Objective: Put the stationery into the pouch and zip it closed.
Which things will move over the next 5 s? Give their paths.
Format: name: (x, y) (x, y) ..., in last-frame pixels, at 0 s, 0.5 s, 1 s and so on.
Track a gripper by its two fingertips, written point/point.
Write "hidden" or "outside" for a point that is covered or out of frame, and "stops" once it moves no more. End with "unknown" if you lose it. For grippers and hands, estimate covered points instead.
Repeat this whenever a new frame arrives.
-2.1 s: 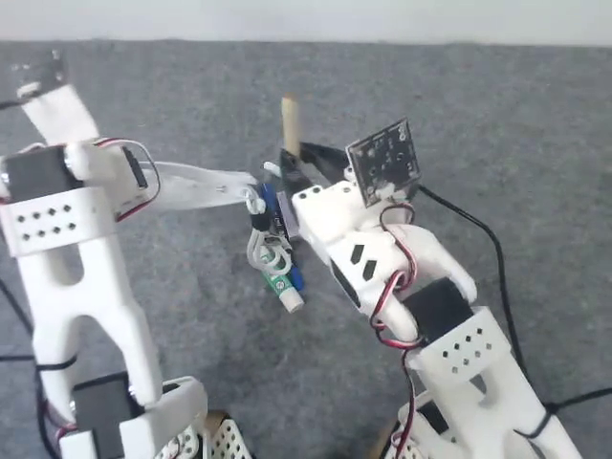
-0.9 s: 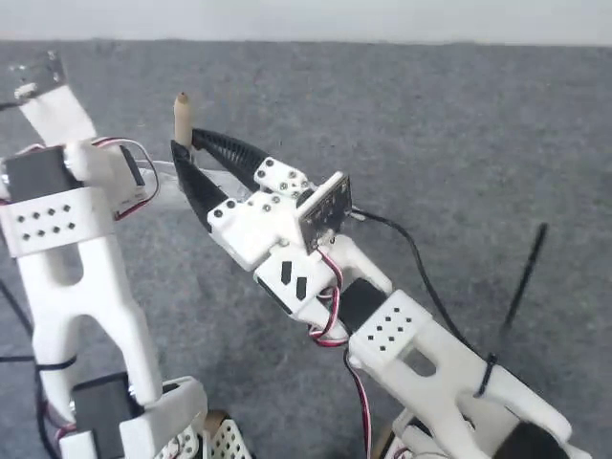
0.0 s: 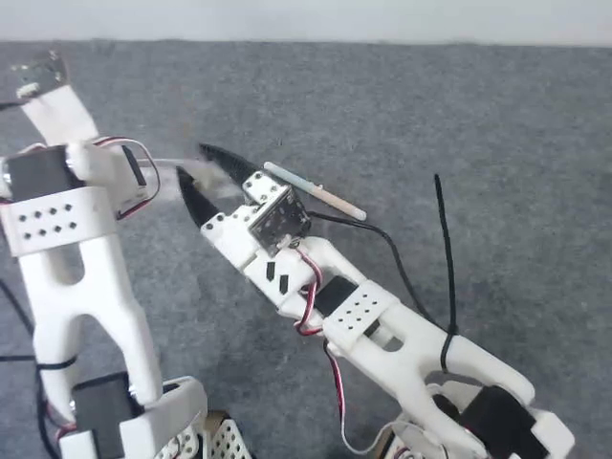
translucent zipper pouch: (174, 184) (174, 184) (173, 185) (172, 186) (163, 185) stops
beige pen: (188, 170) (180, 188) (166, 191) (153, 194) (142, 193) stops
pastel blue and pink pen: (315, 190) (315, 190) hidden hidden (315, 190) (315, 190) (316, 194) (317, 197) (337, 214) (334, 220) (333, 218)
left gripper: (117, 197)/(121, 192) (117, 197)/(121, 192) (116, 197)/(120, 192) (115, 197)/(119, 192) (105, 196)/(109, 191) stops
right gripper: (177, 166)/(199, 144) (192, 174)/(217, 153) (230, 162)/(258, 143) (268, 149)/(299, 134) (277, 158)/(308, 146) (290, 186)/(318, 170) (296, 192)/(321, 177) (302, 199)/(323, 184) (317, 212)/(326, 200) (318, 218)/(328, 206) (318, 218)/(329, 207)

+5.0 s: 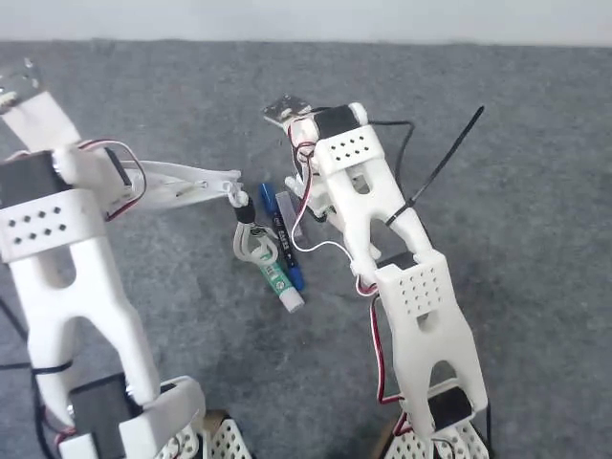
pastel blue and pink pen: (333, 218) (332, 217) (302, 225) (263, 246) (234, 235) (208, 200) (187, 166) (174, 177) (165, 183) (157, 188) (152, 192)
right gripper: (318, 218)/(329, 207) (318, 213)/(330, 203) (292, 224)/(304, 213) (254, 248)/(268, 237) (217, 238)/(237, 223) (187, 196)/(206, 181) (170, 160)/(198, 146) (161, 179)/(177, 163) (161, 192)/(179, 169) (163, 204)/(187, 172) (167, 212)/(194, 174)

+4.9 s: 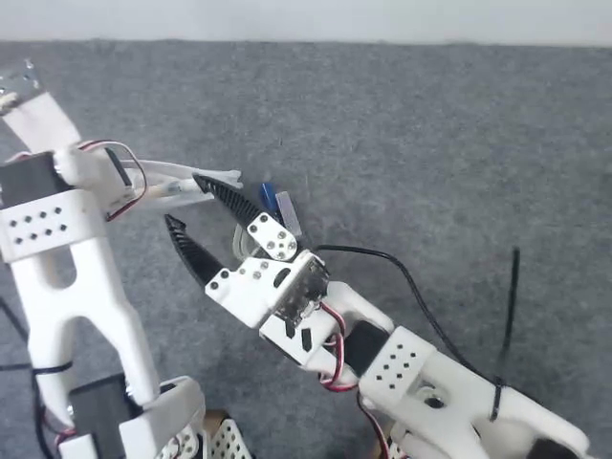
translucent zipper pouch: (161, 185) (161, 185) (161, 185) (161, 185) (161, 185) (161, 185) (149, 186) (134, 188) (126, 190) stops
beige pen: (140, 193) (140, 193) (140, 193) (140, 193) (140, 193) (140, 193) (128, 194) (113, 196) (105, 197) stops
pastel blue and pink pen: (151, 192) (154, 191) (157, 189) (158, 187) (152, 187) (145, 187) (131, 189) (115, 191) (107, 192) stops
left gripper: (104, 196)/(108, 191) (105, 196)/(109, 191) (106, 196)/(109, 191) (106, 196)/(110, 191) (106, 196)/(109, 191) (105, 196)/(109, 191) (93, 198)/(97, 193) (78, 201)/(82, 196) (72, 203)/(76, 198) stops
right gripper: (165, 214)/(193, 174) (173, 201)/(196, 173) (180, 188)/(198, 172) (184, 184)/(197, 177) (172, 215)/(181, 208) (159, 245)/(166, 239) (194, 228)/(201, 219) (240, 199)/(250, 186) (265, 208)/(281, 195) (268, 212)/(292, 198) (273, 214)/(293, 202)

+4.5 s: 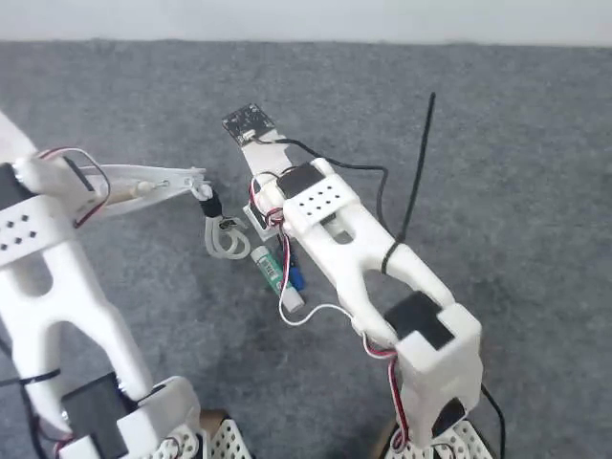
lavender rectangular eraser: hidden hidden (290, 217) (293, 231) (283, 242) (279, 244) hidden (247, 219) (238, 207) (226, 211) (221, 206)
right gripper: (268, 212)/(292, 198) (273, 214)/(293, 202) (277, 215)/(295, 206) (280, 224)/(296, 216) (268, 232)/(285, 223) (261, 234)/(278, 225) (251, 230)/(269, 219) (229, 215)/(247, 201) (217, 204)/(237, 187) (205, 208)/(226, 191) (199, 204)/(223, 186)

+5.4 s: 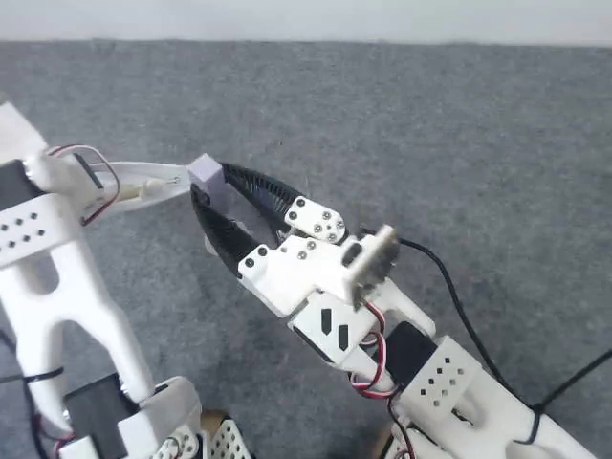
translucent zipper pouch: (132, 186) (137, 186) (137, 186) (139, 186) (141, 186) (139, 186) (137, 188) (128, 189) (116, 192) (108, 194) (108, 194)
beige pen: (111, 195) (115, 193) (115, 193) (115, 191) (116, 186) (115, 183) (113, 183) (105, 184) (95, 186) (88, 188) (88, 188)
pastel blue and pink pen: (117, 190) (121, 190) (121, 192) (121, 192) (123, 192) (121, 192) (119, 193) (109, 194) (97, 197) (90, 200) (90, 200)
lavender rectangular eraser: (212, 184) (185, 164) (156, 156) (153, 168) (166, 182) (159, 186) (155, 188) (146, 188) (133, 191) (124, 193) (124, 193)
left gripper: (79, 200)/(83, 195) (84, 198)/(88, 193) (84, 198)/(88, 193) (86, 198)/(90, 193) (89, 197)/(92, 192) (86, 198)/(90, 193) (85, 199)/(89, 195) (75, 202)/(79, 197) (63, 207)/(67, 202) (55, 209)/(59, 205) (55, 209)/(59, 205)
right gripper: (192, 185)/(220, 164) (164, 163)/(191, 143) (138, 151)/(162, 135) (135, 165)/(157, 149) (146, 181)/(178, 144) (162, 185)/(191, 152) (195, 202)/(222, 172) (231, 221)/(259, 191) (245, 226)/(274, 199) (252, 226)/(281, 203) (255, 222)/(280, 204)

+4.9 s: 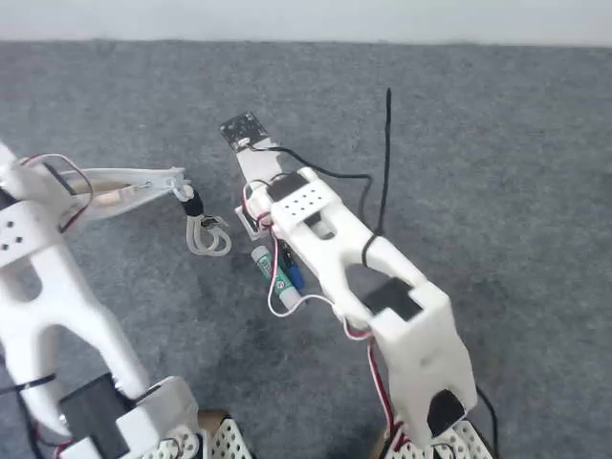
blue-capped marker: (278, 236) (276, 238) (280, 245) (285, 262) (278, 276) (261, 279) (231, 254) (199, 222) (168, 193) (151, 185) (133, 177)
right gripper: (254, 222)/(282, 203) (257, 222)/(274, 211) (262, 226)/(274, 218) (261, 237)/(273, 228) (247, 249)/(260, 240) (229, 255)/(243, 246) (210, 236)/(226, 228) (183, 208)/(199, 199) (155, 183)/(171, 172) (137, 176)/(153, 164) (119, 169)/(134, 157)

